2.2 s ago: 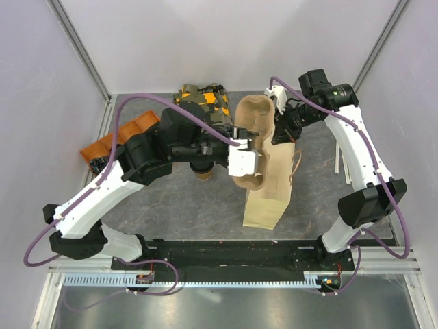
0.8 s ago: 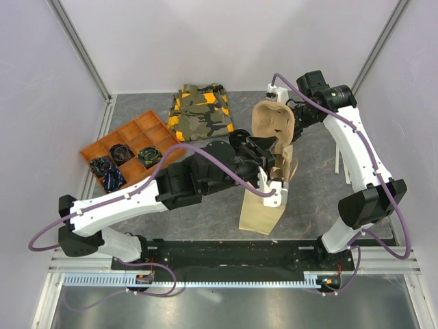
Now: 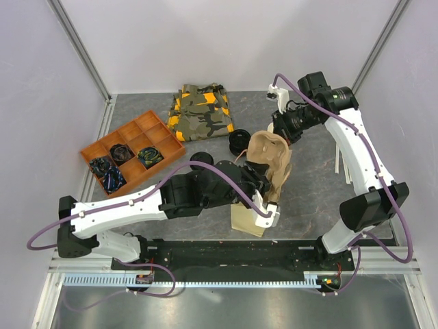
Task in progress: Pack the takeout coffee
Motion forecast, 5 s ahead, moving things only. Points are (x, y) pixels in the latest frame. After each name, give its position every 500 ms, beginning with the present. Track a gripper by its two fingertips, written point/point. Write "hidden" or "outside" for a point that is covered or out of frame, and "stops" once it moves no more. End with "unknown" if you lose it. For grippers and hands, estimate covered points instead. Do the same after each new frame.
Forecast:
tan paper bag with handles: (260, 190) (258, 190) (257, 191) (256, 191) (254, 194) (252, 195) (251, 195) (252, 195) (251, 195) (250, 195) (248, 193)
brown pulp cup carrier: (265, 169) (263, 180) (259, 187) (255, 194) (252, 198) (250, 201) (248, 201) (248, 201) (247, 201) (246, 201) (246, 196)
robot's left gripper: (269, 168)/(266, 179) (265, 183)/(260, 193) (264, 187)/(258, 199) (263, 192)/(258, 204) (257, 197)/(252, 207) (255, 197)/(249, 207) (254, 197)/(250, 207) (256, 197)/(251, 207) (256, 196)/(251, 206) (255, 195)/(251, 206) (254, 193)/(250, 203)
robot's right gripper: (269, 148)/(269, 148) (269, 147)/(269, 147) (269, 148)/(269, 148) (264, 153)/(264, 153) (261, 155)/(261, 155) (260, 157)/(260, 157) (260, 157)/(260, 157) (260, 158)/(260, 158) (260, 166)/(265, 150) (268, 155)/(279, 140) (273, 169)/(280, 162)

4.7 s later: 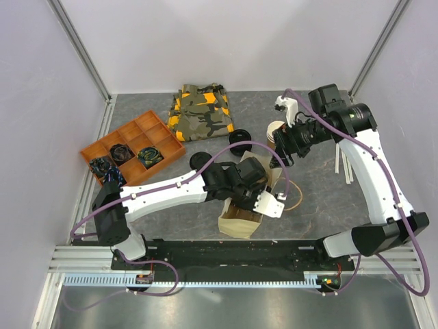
tan paper bag with handles: (248, 195) (247, 191) (247, 187) (248, 186) stops
brown pulp cup carrier: (246, 200) (246, 194) (246, 190) (246, 189) (246, 189) (246, 192) hidden hidden hidden hidden hidden
robot's left gripper: (255, 195)/(251, 205) (253, 189)/(250, 200) (249, 186)/(247, 197) (248, 184)/(247, 195) (246, 181)/(246, 192) (246, 186)/(245, 197) (244, 187)/(243, 197) (242, 188)/(241, 198) (240, 189)/(238, 199) stops
robot's right gripper: (270, 165)/(282, 154) (273, 166)/(273, 166) stops

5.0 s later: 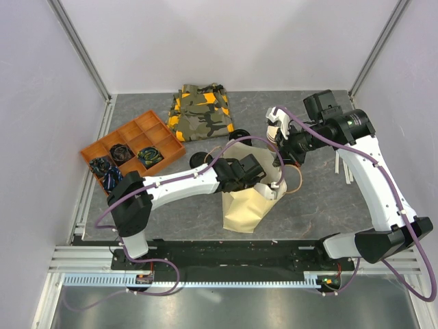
tan paper bag with handles: (250, 186) (252, 186) (251, 187) (250, 189) (250, 190) (250, 190) (250, 189) (250, 189) (250, 188) (247, 191) (246, 195)
robot's left gripper: (239, 188)/(236, 202) (241, 183)/(237, 203) (242, 179)/(238, 202) (245, 169)/(242, 194) (248, 158)/(246, 185) (248, 150)/(248, 180) (244, 131)/(250, 164) (215, 108)/(232, 134) (186, 123)/(206, 136) (183, 139)/(202, 151) (185, 154)/(201, 169)
robot's right gripper: (273, 164)/(273, 164) (271, 165)/(272, 163) (273, 165)/(273, 165) (274, 166)/(274, 166) (274, 166)/(274, 166) (272, 169)/(276, 161) (268, 161)/(277, 145) (266, 153)/(271, 139) (264, 148)/(264, 148) (261, 155)/(261, 155) (260, 163)/(260, 163)

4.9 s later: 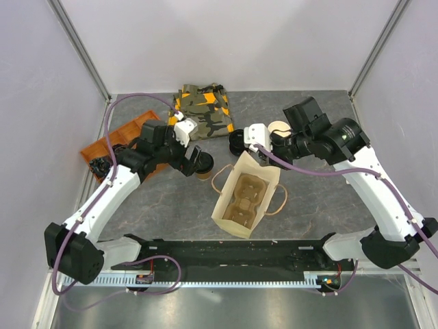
tan paper bag with handles: (246, 195) (246, 194) (246, 193) (247, 187) (247, 187) (248, 187) (248, 186) stops
brown pulp cup carrier: (245, 200) (245, 200) (245, 200) (245, 197) (245, 197) (245, 197) (245, 197) (244, 194) (243, 191) stops
robot's left gripper: (184, 151)/(201, 165) (192, 146)/(207, 161) (195, 150)/(208, 166) (195, 153)/(209, 169) (195, 154)/(209, 170) stops
robot's right gripper: (260, 164)/(260, 164) (260, 160)/(260, 160) (258, 158)/(258, 158) (258, 157)/(258, 157) (256, 153)/(261, 133) (261, 151)/(262, 141) (261, 152)/(261, 149) (261, 147)/(261, 147) stops

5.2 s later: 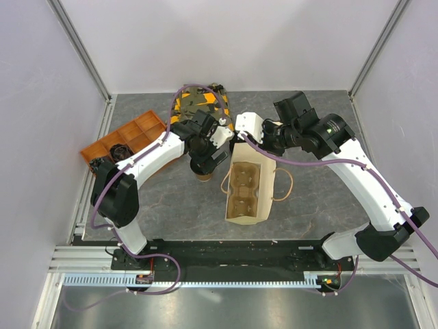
tan paper bag with handles: (250, 184) (250, 184) (250, 184) (249, 185) (247, 189) (246, 191) (244, 193) (240, 193) (233, 193) (231, 195) (229, 196)
brown pulp cup carrier: (244, 190) (244, 190) (244, 190) (243, 192) (242, 196) (240, 199) (238, 201) (235, 201) (230, 199) (228, 203) (226, 207)
brown coffee cup with black lid: (203, 168) (202, 168) (201, 169) (199, 167) (197, 139) (193, 123) (207, 132) (224, 150) (231, 159) hidden hidden
robot's left gripper: (198, 155)/(211, 171) (198, 155)/(210, 172) (198, 157)/(210, 172) (196, 154)/(208, 170) (189, 126)/(204, 143) (170, 105)/(188, 128) (186, 113)/(196, 143) (213, 140)/(213, 174) (227, 143)/(225, 174) (230, 155)/(226, 183) (233, 167)/(228, 192)
robot's right gripper: (257, 146)/(257, 146) (257, 146)/(257, 146) (257, 147)/(257, 147) (257, 148)/(257, 148) (256, 151)/(256, 151) (253, 154)/(253, 154) (249, 156)/(249, 156) (245, 152)/(245, 152) (244, 151)/(244, 151) (244, 153)/(244, 153) (242, 159)/(242, 159)

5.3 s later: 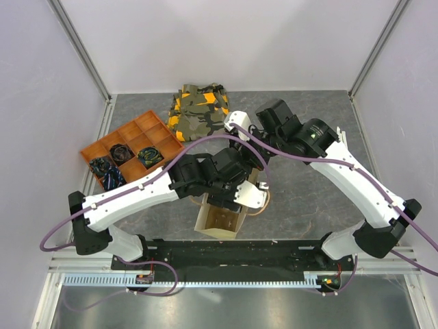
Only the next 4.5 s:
tan paper bag with handles: (228, 197) (229, 198) (232, 198) (232, 198) (233, 198) (232, 197) (232, 198) (231, 198) (227, 196) (219, 189)
brown pulp cup carrier: (224, 209) (225, 209) (226, 209) (226, 208) (226, 208) (225, 208) (225, 208) (226, 207) (225, 204) (217, 196)
robot's left gripper: (233, 173)/(227, 197) (232, 178)/(226, 201) (236, 178)/(230, 200) (235, 176)/(230, 199) (233, 178)/(227, 200) (232, 176)/(227, 198) (230, 174)/(223, 196) (232, 171)/(225, 193) (231, 164)/(222, 186) (229, 155)/(222, 179)

